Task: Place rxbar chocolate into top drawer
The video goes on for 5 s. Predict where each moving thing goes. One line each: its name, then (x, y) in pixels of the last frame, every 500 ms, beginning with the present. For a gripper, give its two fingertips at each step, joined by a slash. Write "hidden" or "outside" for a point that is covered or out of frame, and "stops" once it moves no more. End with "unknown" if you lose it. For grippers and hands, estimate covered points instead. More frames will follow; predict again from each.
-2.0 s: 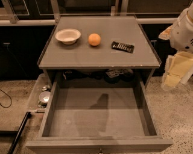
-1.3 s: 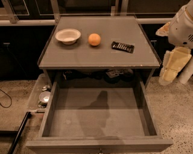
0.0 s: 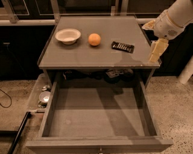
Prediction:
robot gripper: (152, 62)/(143, 28) (149, 63)/(141, 28) (144, 62)/(142, 29) (139, 59)/(142, 32) (135, 56)/(141, 35) (130, 55)/(138, 35) (127, 55)/(136, 34) (125, 55)/(134, 34) (124, 54)/(132, 35) (122, 55)/(130, 36) (121, 55)/(127, 38)

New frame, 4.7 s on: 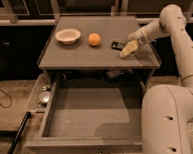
black rxbar chocolate bar: (123, 47) (123, 47) (123, 47) (123, 47) (122, 48) (122, 48) (124, 47) (127, 47) (132, 50) (136, 58) (138, 72)
robot gripper: (121, 56)/(129, 37) (121, 55)/(127, 39) (120, 54)/(125, 40) (120, 51)/(123, 41) (120, 50)/(122, 42) (120, 50)/(121, 43) (122, 49)/(123, 42) (125, 49)/(126, 41) (130, 52)/(131, 43) (134, 61)/(135, 51) (135, 76)/(136, 66)

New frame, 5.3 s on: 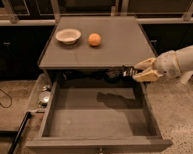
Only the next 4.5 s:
black rxbar chocolate bar: (137, 74) (130, 80) (117, 96) (111, 104) (109, 106) (110, 105) (110, 105) (110, 106) (109, 108) (109, 110)
robot gripper: (134, 78)/(135, 67) (128, 83)/(129, 73) (115, 99)/(115, 89) (109, 108)/(109, 97) (107, 111)/(107, 100) (107, 110)/(108, 99) (107, 109)/(108, 99) (108, 112)/(109, 97) (109, 119)/(111, 93) (111, 124)/(113, 91)

